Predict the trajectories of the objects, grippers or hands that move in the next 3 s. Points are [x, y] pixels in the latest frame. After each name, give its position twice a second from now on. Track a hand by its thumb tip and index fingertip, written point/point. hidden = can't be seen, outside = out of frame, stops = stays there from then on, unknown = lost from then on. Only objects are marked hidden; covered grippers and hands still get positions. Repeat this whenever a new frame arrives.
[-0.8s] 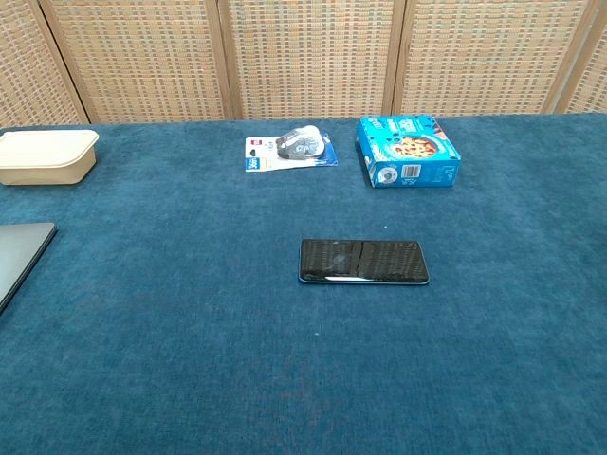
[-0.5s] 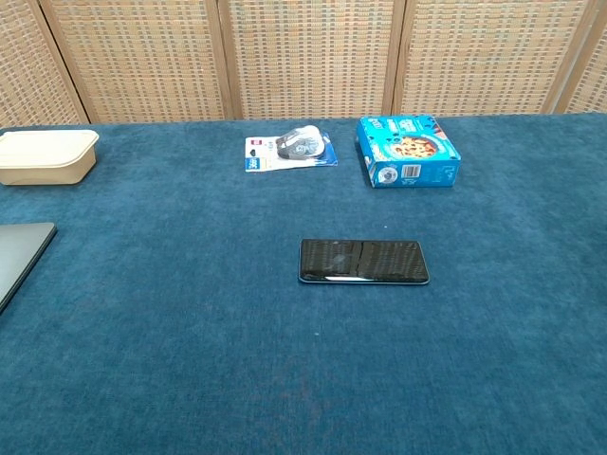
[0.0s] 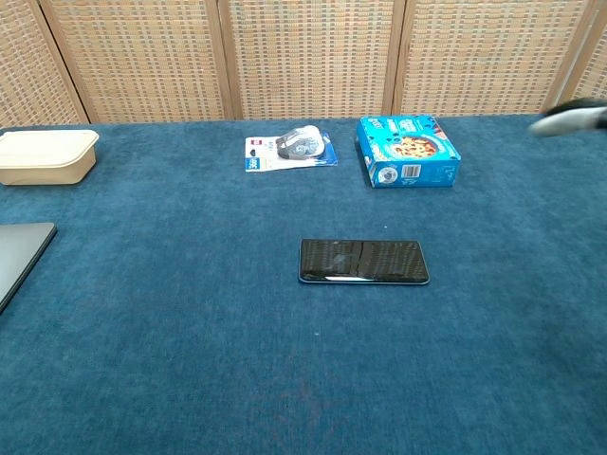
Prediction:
smartphone with blue back: [363, 262] [363, 262] [363, 262] [365, 263] [352, 257] [324, 239] [325, 228]
robot hand: [531, 130]/[543, 113] [398, 237]/[372, 172] [338, 285]/[313, 220] [328, 293]/[313, 238] [321, 283]/[303, 229] [309, 250]/[290, 191] [335, 226]/[316, 170]

